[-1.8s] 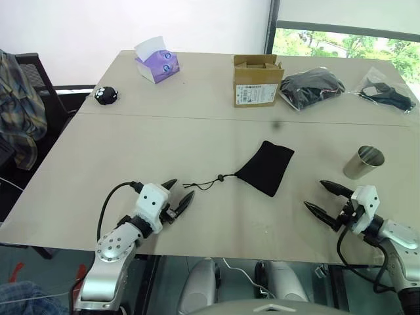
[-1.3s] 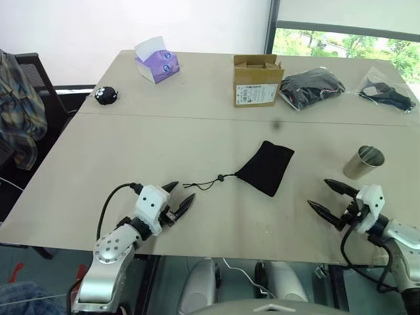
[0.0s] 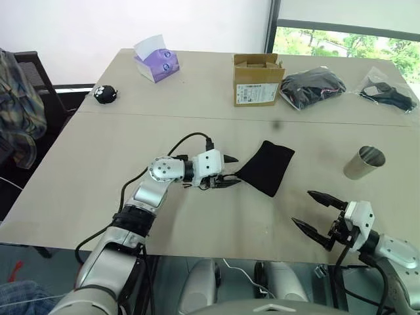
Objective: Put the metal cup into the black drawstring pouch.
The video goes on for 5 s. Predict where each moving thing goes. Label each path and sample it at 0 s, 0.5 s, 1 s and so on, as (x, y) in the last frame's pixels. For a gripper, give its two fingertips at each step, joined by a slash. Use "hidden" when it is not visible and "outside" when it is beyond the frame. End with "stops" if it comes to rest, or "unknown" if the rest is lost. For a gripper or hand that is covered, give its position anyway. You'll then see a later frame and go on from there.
black drawstring pouch: (267, 168) (271, 166) (277, 163) (265, 144) (253, 125) (262, 129) (274, 134) (271, 129) (267, 126) (269, 130) (271, 134)
metal cup: (364, 162) (364, 162) (364, 162) (367, 163) (371, 165) (325, 159) (267, 154) (282, 133) (289, 123) hidden hidden
left gripper: (239, 161)/(241, 180) (245, 163)/(246, 174) (254, 156)/(253, 160) (245, 133)/(245, 137) (236, 110)/(237, 114) (248, 117)/(249, 120) (262, 124)/(263, 127) (264, 128)/(265, 131) (265, 128)/(266, 131) (270, 128)/(271, 131) (275, 128)/(276, 131)
right gripper: (307, 192)/(291, 218) (307, 184)/(291, 211) (314, 158)/(294, 188) (344, 158)/(324, 177) (373, 158)/(354, 167) (325, 153)/(309, 164) (264, 150)/(252, 163) (279, 126)/(265, 137) (285, 118)/(270, 127) (278, 123)/(262, 136) (270, 128)/(254, 144)

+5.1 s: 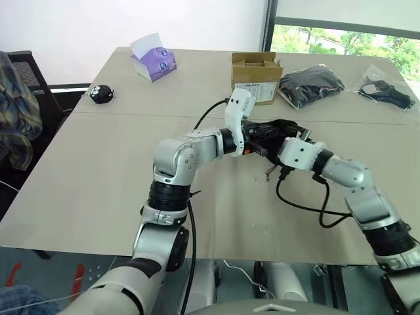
black drawstring pouch: (276, 137) (270, 138) (270, 137) (270, 138) (298, 126) (296, 139) (291, 146) (281, 115) (284, 129) (265, 126) (273, 132)
left gripper: (276, 128)/(278, 131) (269, 121)/(270, 124) (270, 120)/(271, 124) (270, 121)/(272, 124) (290, 106)/(292, 109) (287, 83)/(299, 92) (288, 73)/(295, 79) (289, 88)/(292, 92) (282, 71)/(296, 83) (287, 74)/(295, 80) (284, 88)/(292, 96)
right gripper: (280, 123)/(263, 144) (291, 115)/(271, 142) (270, 146)/(255, 158) (271, 163)/(265, 167) (314, 47)/(309, 54) (306, 27)/(301, 34) (289, 35)/(285, 41) (313, 6)/(309, 9) (312, 0)/(309, 4) (302, 0)/(297, 3) (300, 19)/(295, 24)

